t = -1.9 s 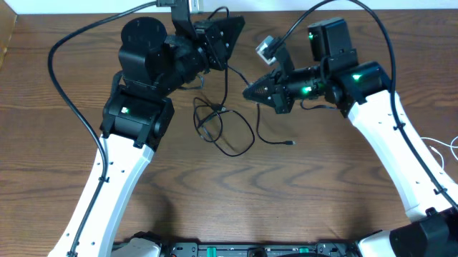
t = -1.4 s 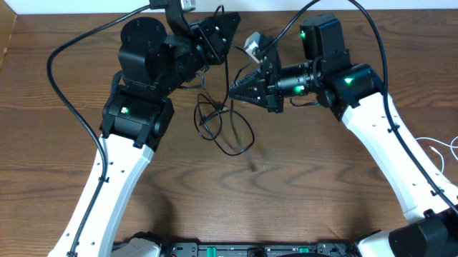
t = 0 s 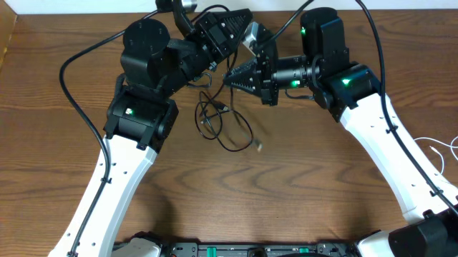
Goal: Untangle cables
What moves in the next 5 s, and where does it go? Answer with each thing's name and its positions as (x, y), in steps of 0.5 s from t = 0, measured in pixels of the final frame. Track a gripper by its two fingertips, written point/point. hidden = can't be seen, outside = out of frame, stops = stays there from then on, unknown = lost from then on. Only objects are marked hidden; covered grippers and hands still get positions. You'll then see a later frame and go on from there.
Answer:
plain black cable: (230, 87) (229, 86) (231, 94) (231, 96) (242, 96) (308, 51) (415, 64) (440, 58) (415, 54) (415, 87) (419, 105)
robot's left gripper: (248, 14)/(249, 13) (244, 10)/(245, 9) (240, 6)/(241, 5) (234, 27)/(243, 20) (193, 74)/(209, 69) (171, 88)/(189, 83) stops
robot's right gripper: (226, 80)/(226, 80) (218, 85)/(220, 74) (215, 76)/(215, 76) (221, 79)/(221, 79) (253, 64)/(253, 64) outside outside (452, 13)/(452, 13) (396, 63)/(396, 63) (450, 44)/(450, 44) outside

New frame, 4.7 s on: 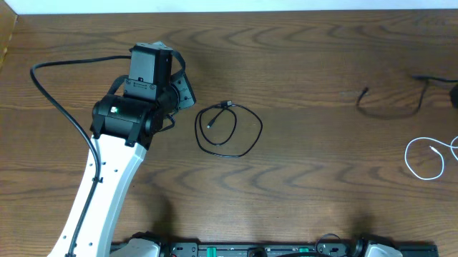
plain black cable: (415, 100) (422, 108) (429, 116) (429, 120) (429, 120) (429, 120) (429, 120) (429, 120) (428, 121) (425, 121) (428, 107)
robot's right gripper: outside outside outside outside (447, 77)/outside (390, 89)/(417, 96) (365, 106)/(384, 107) (360, 110)/(379, 110) (371, 120)/(371, 120) (355, 117)/(355, 117) (413, 68)/(413, 68)

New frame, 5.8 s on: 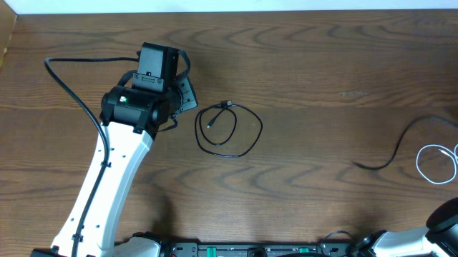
plain black cable: (419, 136) (416, 137) (415, 137) (415, 137) (415, 137) (415, 138) (410, 139) (418, 136) (436, 131) (440, 128) (421, 131)
white cable: (447, 159) (447, 160) (447, 161) (447, 161) (447, 161) (447, 161) (447, 161) (445, 154) (443, 144) (443, 142) (442, 140)
robot's right gripper: outside outside (438, 123)/(446, 135) (431, 120)/(439, 136) (430, 111)/(438, 126) (426, 116)/(429, 122) (405, 115)/(405, 115) (409, 104)/(409, 104) (439, 92)/(439, 92) (451, 76)/(451, 76) (439, 67)/(457, 57)

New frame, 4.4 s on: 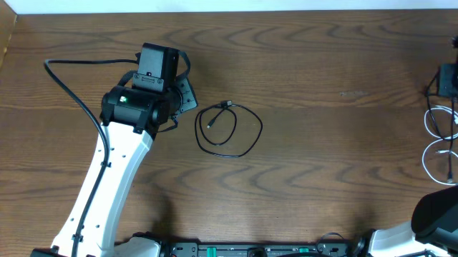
plain black cable: (444, 127) (425, 131) (414, 133) stops
coiled black cable with tag: (226, 129) (226, 129) (226, 129) (226, 129) (226, 129) (226, 129) (226, 129) (226, 129) (227, 126) (228, 115) (228, 114)
robot's left gripper: (172, 98)/(189, 92) (171, 99)/(189, 93) (171, 100)/(189, 94) (172, 101)/(190, 95) (183, 111)/(204, 108) (187, 115)/(208, 112) (187, 112)/(205, 111) (193, 119)/(199, 118) (200, 109)/(202, 109) (207, 81)/(209, 80) (209, 80)/(210, 80)
robot's right gripper: (453, 81)/(453, 81) (451, 62)/(453, 61) (394, 75)/(432, 62) (345, 69)/(366, 64) (297, 90)/(326, 80) (299, 94)/(332, 87) (299, 95)/(332, 88) (299, 96)/(332, 89) (298, 96)/(331, 89) (276, 96)/(306, 88) (241, 94)/(267, 100)

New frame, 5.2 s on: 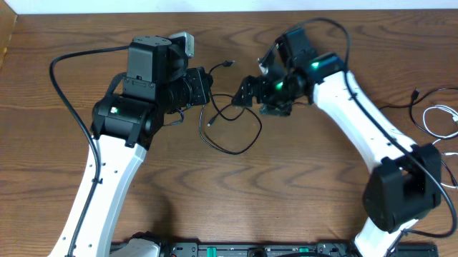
coiled black cable with tag: (228, 114) (228, 116) (229, 121) (261, 121) (345, 98) (397, 89) (403, 94) (393, 99) stops
robot's left gripper: (209, 79)/(211, 78) (210, 79)/(211, 79) (209, 80)/(211, 80) (189, 98)/(203, 96) (188, 100)/(201, 97) (188, 100)/(202, 98) (188, 100)/(202, 98) (188, 100)/(202, 98) (187, 89)/(208, 86) (171, 108)/(205, 108) (161, 135)/(196, 136)
robot's right gripper: (233, 103)/(257, 111) (237, 114)/(249, 123) (238, 116)/(238, 116) (274, 122)/(274, 122) (384, 56)/(384, 56) (450, 87)/(450, 87) outside (438, 79)/outside (367, 67)/(397, 77) (310, 92)/(343, 86) (321, 116)/(355, 114)

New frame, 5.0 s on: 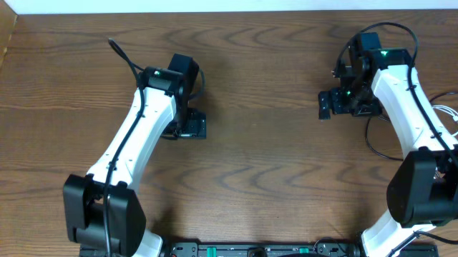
robot's left gripper: (161, 135)/(196, 136) (149, 138)/(188, 138) (140, 141)/(181, 141) stops
robot's right gripper: (321, 116)/(355, 114) (331, 114)/(369, 111) (337, 130)/(378, 126) (336, 133)/(376, 130) (345, 124)/(387, 121) (353, 118)/(400, 116) (352, 133)/(397, 132) (344, 144)/(385, 143) stops

